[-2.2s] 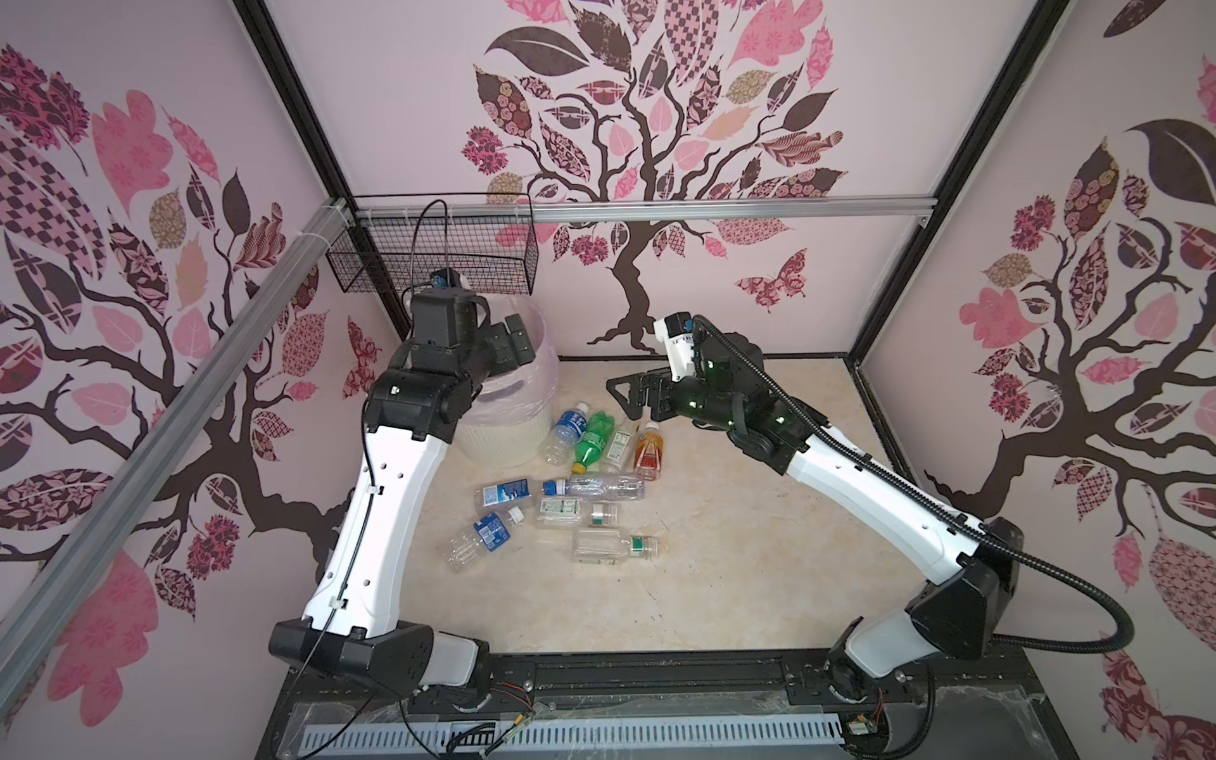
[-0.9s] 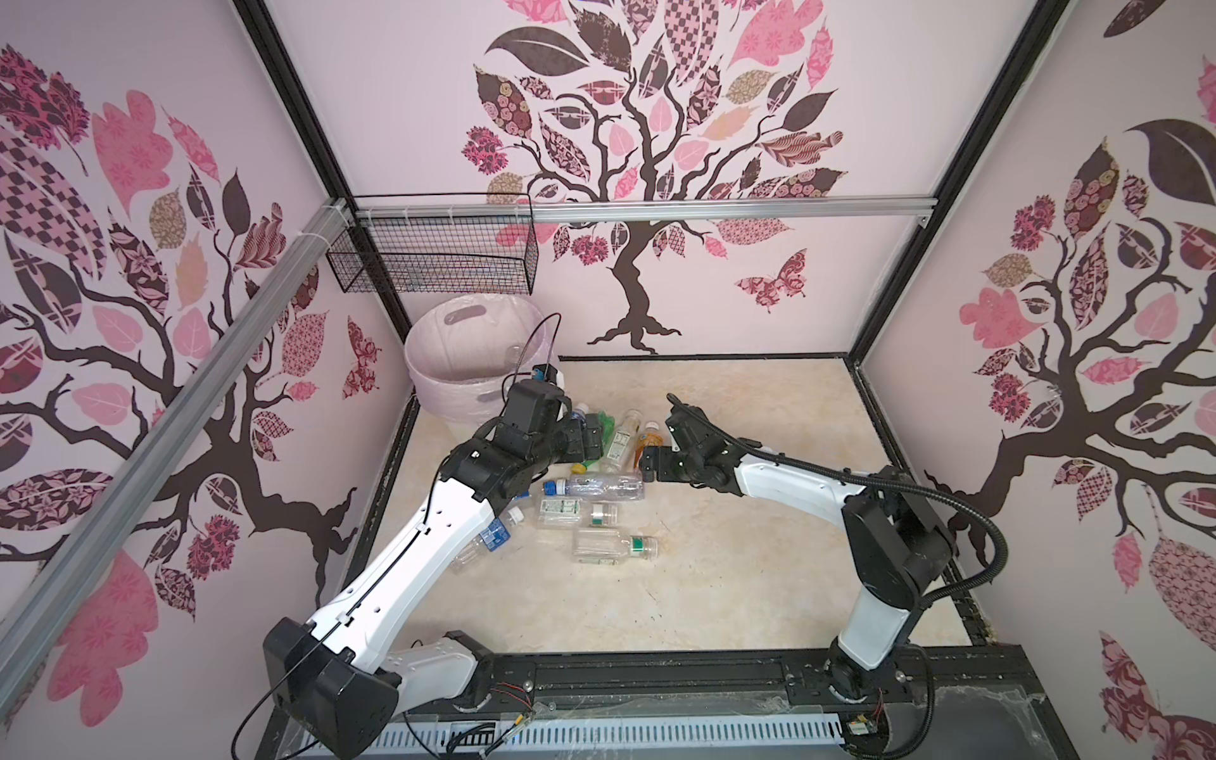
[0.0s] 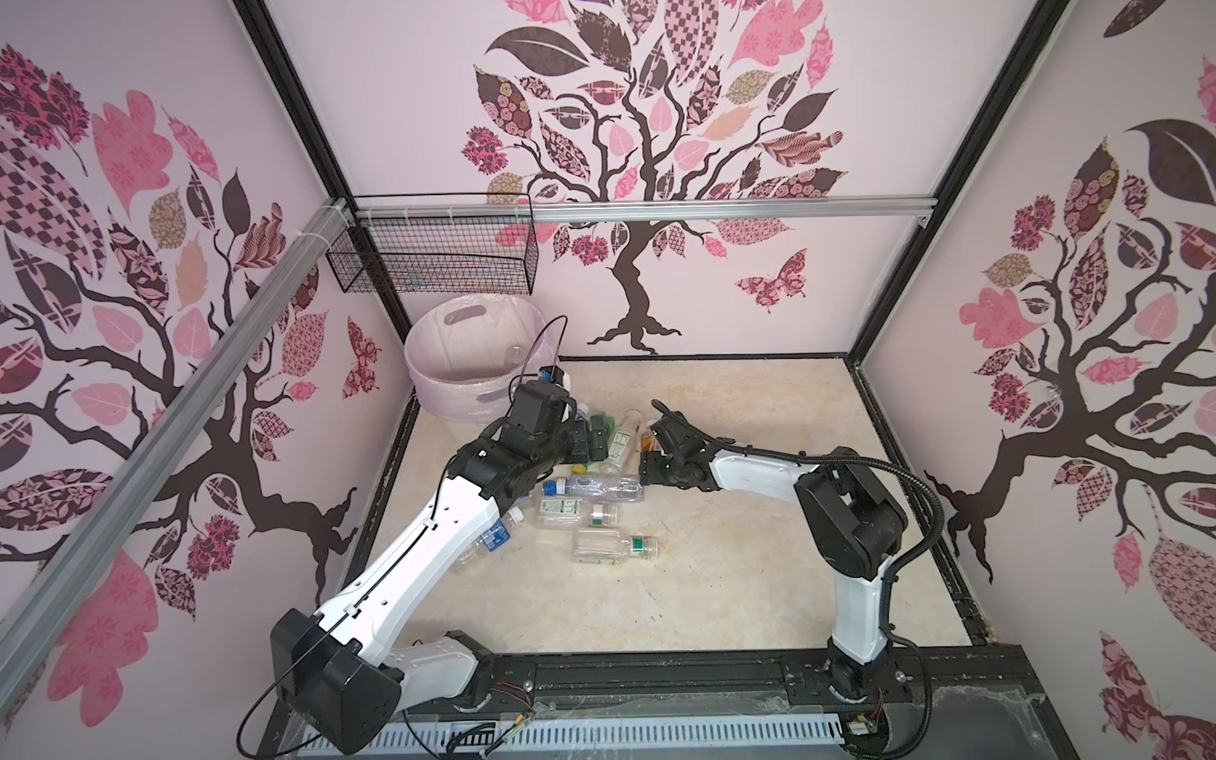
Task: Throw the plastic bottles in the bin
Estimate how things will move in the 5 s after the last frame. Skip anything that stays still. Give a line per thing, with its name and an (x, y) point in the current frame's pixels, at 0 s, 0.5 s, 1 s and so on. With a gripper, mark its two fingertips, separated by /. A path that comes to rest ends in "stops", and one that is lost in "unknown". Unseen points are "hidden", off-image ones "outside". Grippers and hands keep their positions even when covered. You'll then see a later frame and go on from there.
orange bottle with red label: (650, 450) (657, 448) (665, 448) (656, 437) (644, 420) (638, 404) (633, 393) (628, 393) (626, 391) (619, 391) (599, 382)
robot's left gripper: (559, 431)/(608, 429) (563, 435)/(612, 433) (565, 438)/(613, 435) (571, 423)/(619, 418) (570, 415)/(614, 400) (584, 404)/(623, 383) (598, 395)/(630, 367) (612, 393)/(636, 369) (615, 390)/(634, 371) (610, 394)/(630, 377) (591, 384)/(611, 367)
robot's right gripper: (640, 470)/(670, 472) (650, 468)/(676, 471) (659, 474)/(685, 476) (661, 455)/(687, 457) (649, 433)/(675, 432) (646, 422)/(670, 420) (641, 414)/(664, 412) (635, 412)/(658, 409) (632, 413)/(659, 409) (628, 413)/(662, 408) (624, 401)/(665, 393)

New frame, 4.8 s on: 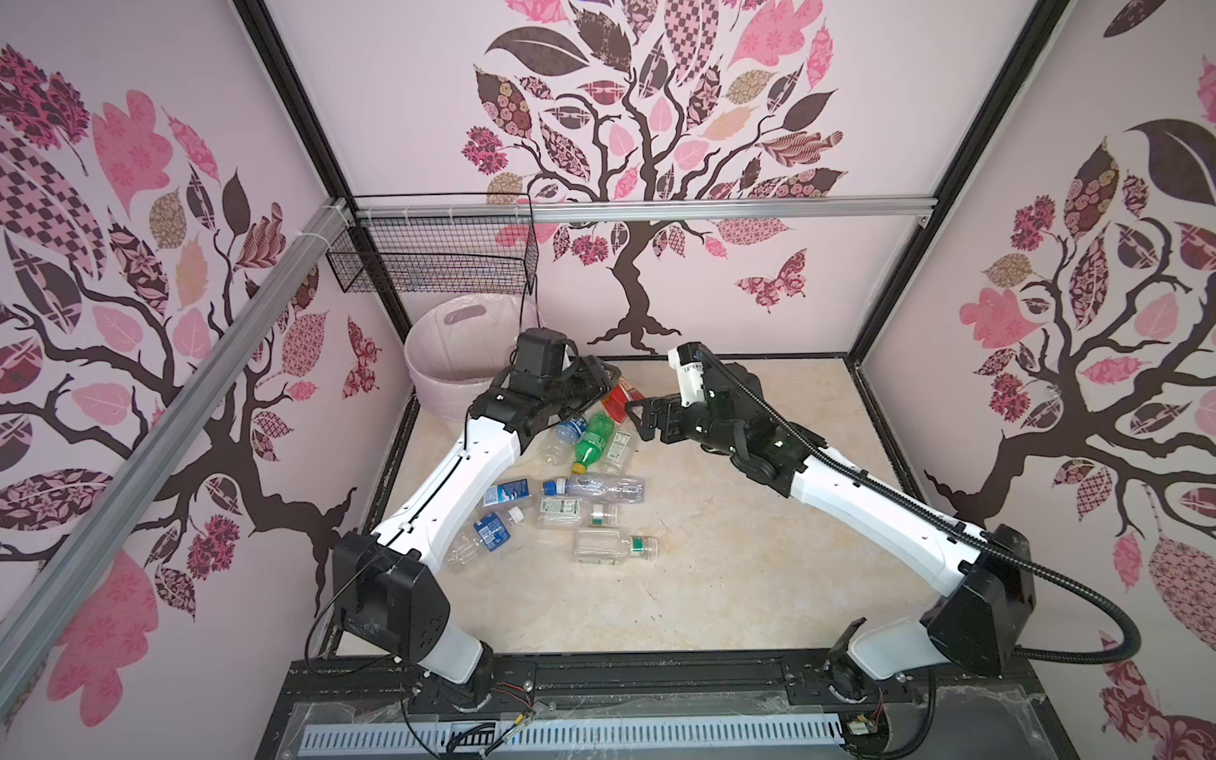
orange bottle with red label: (610, 391) (583, 367) (490, 310) (496, 337) hidden hidden hidden hidden hidden hidden hidden
robot's left gripper: (597, 389)/(617, 372) (564, 363)/(584, 345) (470, 309)/(485, 285) (450, 285)/(465, 257) (442, 318)/(467, 274) (510, 338)/(552, 309) (557, 407)/(603, 392) (559, 449)/(605, 437) (552, 462)/(599, 452) (542, 466)/(590, 458) (532, 461)/(582, 455)
robot's right gripper: (625, 407)/(664, 400) (622, 385)/(664, 376) (588, 368)/(631, 352) (582, 376)/(625, 359) (584, 397)/(626, 382) (593, 409)/(636, 394) (628, 459)/(670, 441) (641, 538)/(678, 512) (622, 561)/(655, 532) (601, 562)/(633, 531) (600, 567)/(626, 540)

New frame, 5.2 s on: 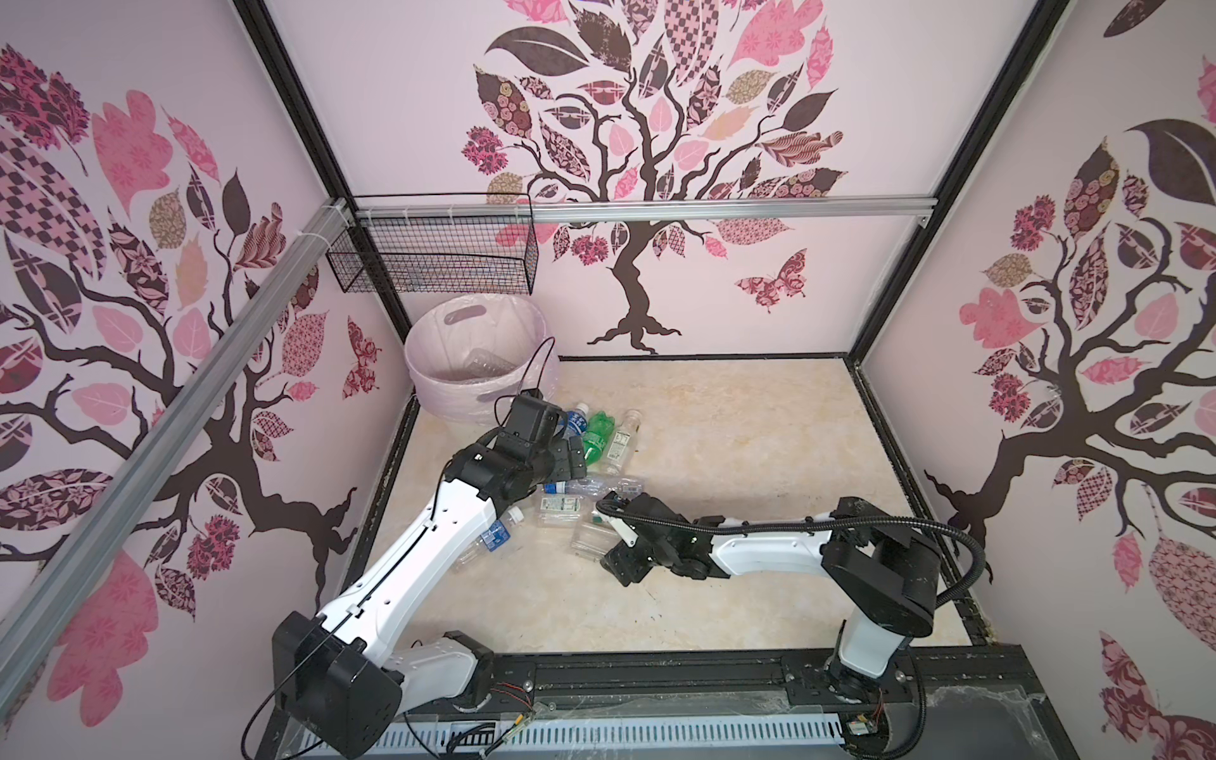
square clear bottle with green band: (610, 545) (602, 541) (604, 541) (610, 528) (616, 469) (604, 437) (599, 431) (587, 427) (552, 393) (501, 319) (473, 321)
robot's left gripper: (529, 459)/(579, 454) (526, 449)/(577, 445) (529, 459)/(579, 455) (530, 455)/(580, 449) (548, 455)/(594, 442) (566, 437)/(601, 417) (574, 418)/(596, 403) (561, 417)/(583, 402) (530, 377)/(553, 363) (459, 310)/(484, 291) (403, 262)/(435, 243)
robot's right gripper: (602, 565)/(626, 541) (599, 560)/(618, 540) (601, 558)/(619, 540) (609, 545)/(628, 527) (614, 488)/(636, 475) (597, 456)/(620, 445) (594, 450)/(617, 439) (587, 454)/(623, 436) (583, 435)/(623, 412) (570, 378)/(614, 353) (568, 383)/(611, 359)

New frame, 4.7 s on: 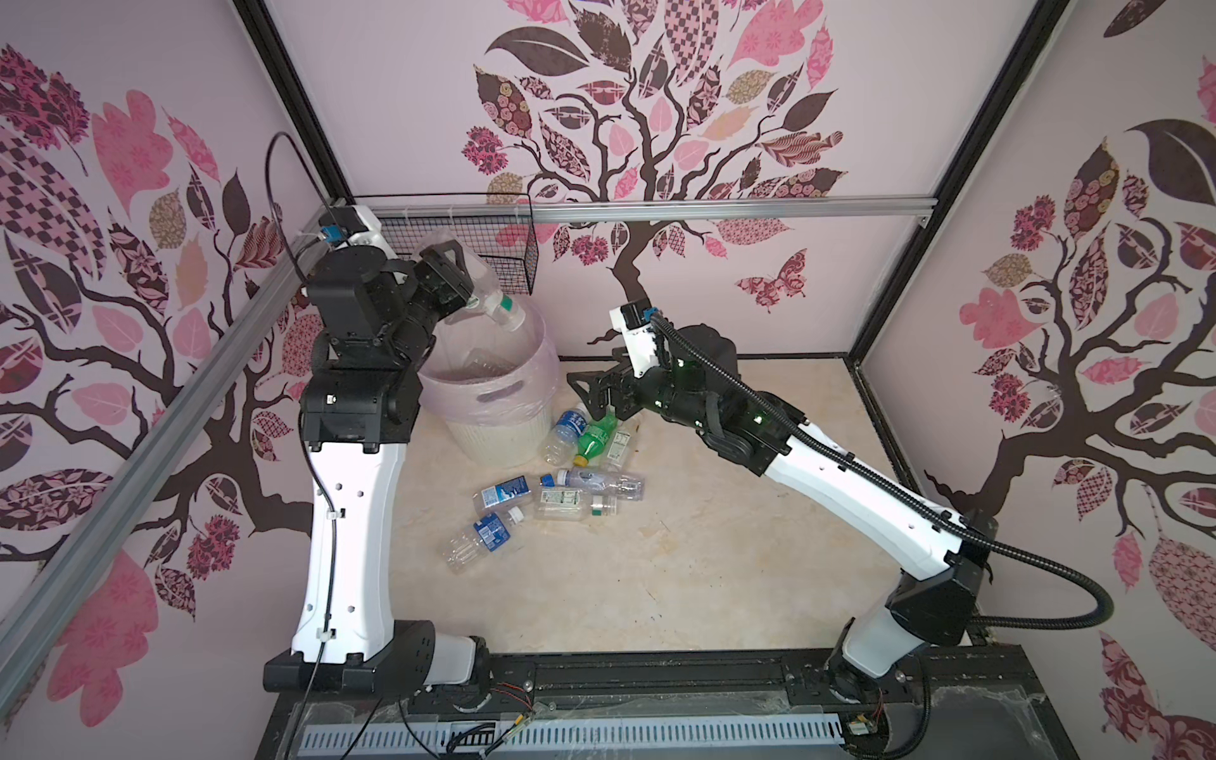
square clear bottle with green band: (481, 287) (467, 344) hidden hidden hidden hidden hidden hidden hidden hidden hidden
robot's left gripper: (422, 266)/(452, 247) (420, 309)/(457, 284) (439, 326)/(483, 295) (492, 357)/(534, 332) (556, 406)/(600, 389) (562, 459)/(603, 440) (557, 477)/(599, 458) (554, 483)/(595, 465) stops
robot's right gripper: (567, 378)/(612, 354) (568, 395)/(611, 371) (571, 411)/(613, 388) (589, 429)/(632, 408) (630, 464)/(671, 449) (638, 481)/(675, 471) (620, 482)/(652, 471) (618, 493)/(644, 483) (617, 500)/(643, 490) (607, 482)/(634, 472) (600, 499)/(625, 488)

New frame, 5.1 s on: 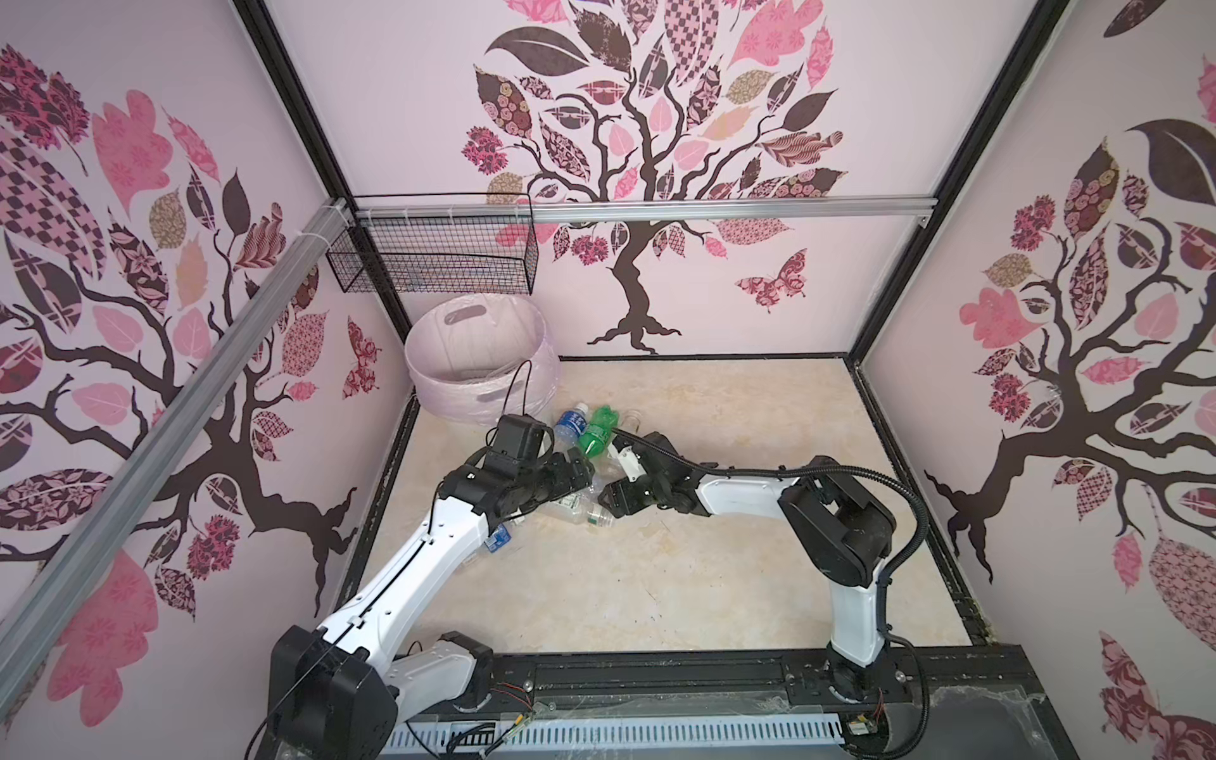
long clear bottle with blue neck: (589, 481) (588, 479) (587, 478) (588, 475) (591, 469) (595, 457) (599, 445) (598, 427) (596, 421) (563, 397) (519, 366)
robot's left gripper: (551, 489)/(593, 470) (548, 491)/(589, 471) (545, 496)/(585, 474) (542, 497)/(582, 474) (545, 493)/(584, 470) (548, 491)/(585, 465) (562, 468)/(590, 434) (584, 442)/(604, 406) (594, 423)/(605, 401) (578, 407)/(591, 389) (528, 368)/(542, 349)
robot's right gripper: (598, 501)/(624, 489) (599, 506)/(624, 493) (603, 506)/(624, 494) (606, 507)/(626, 495) (607, 498)/(627, 486) (610, 485)/(629, 474) (612, 468)/(631, 457) (614, 450)/(633, 439) (610, 449)/(631, 437) (610, 449)/(646, 426) (605, 419)/(643, 396)

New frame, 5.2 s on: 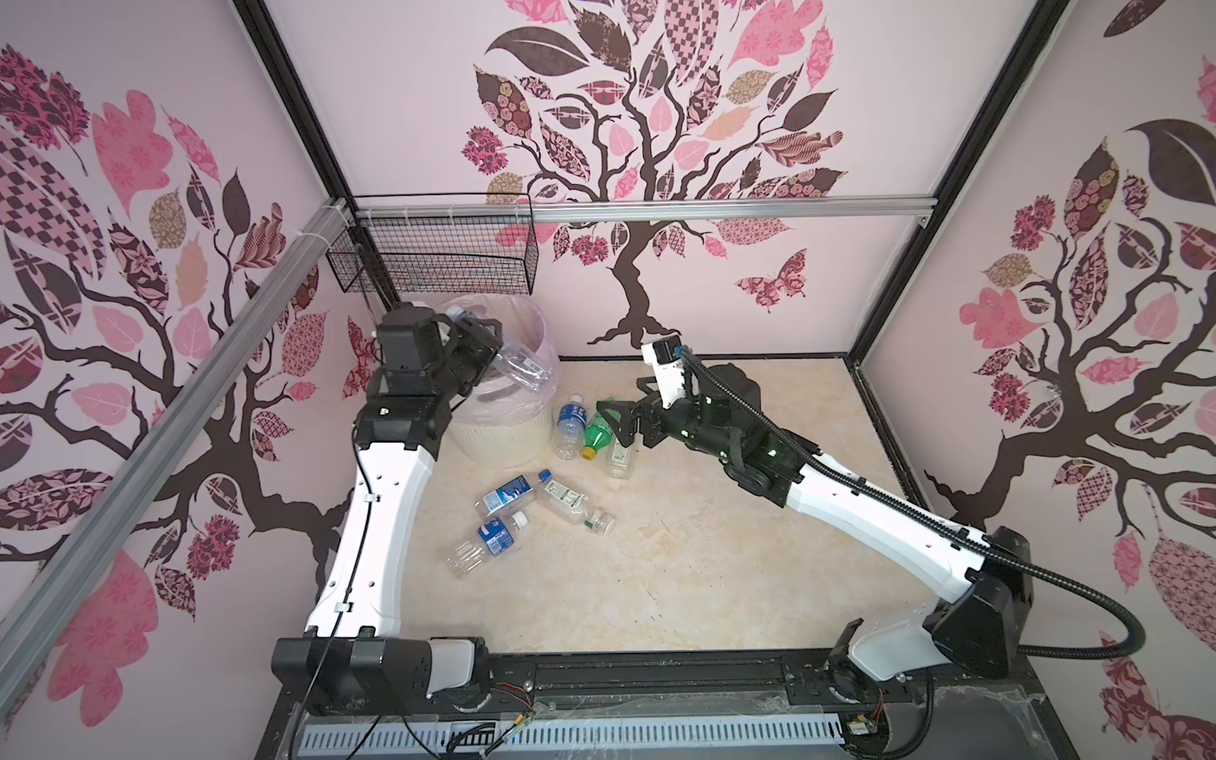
long clear bottle with blue neck: (502, 353) (434, 277) (491, 346) (476, 360) (469, 359) stops
robot's left gripper: (485, 344)/(498, 324) (407, 266)/(416, 241) (449, 334)/(464, 289) (449, 314)/(470, 270) (514, 355)/(542, 320) (562, 414)/(599, 391) (558, 449)/(596, 431) (554, 465)/(593, 450) (548, 461)/(585, 444) stops
robot's right gripper: (597, 406)/(636, 384) (592, 404)/(630, 381) (595, 424)/(633, 402) (596, 423)/(633, 404) (614, 426)/(657, 413) (629, 440)/(672, 438) (613, 468)/(651, 467) (601, 463)/(634, 465) (610, 467)/(634, 470) (615, 472)/(640, 474) (630, 485)/(655, 485)

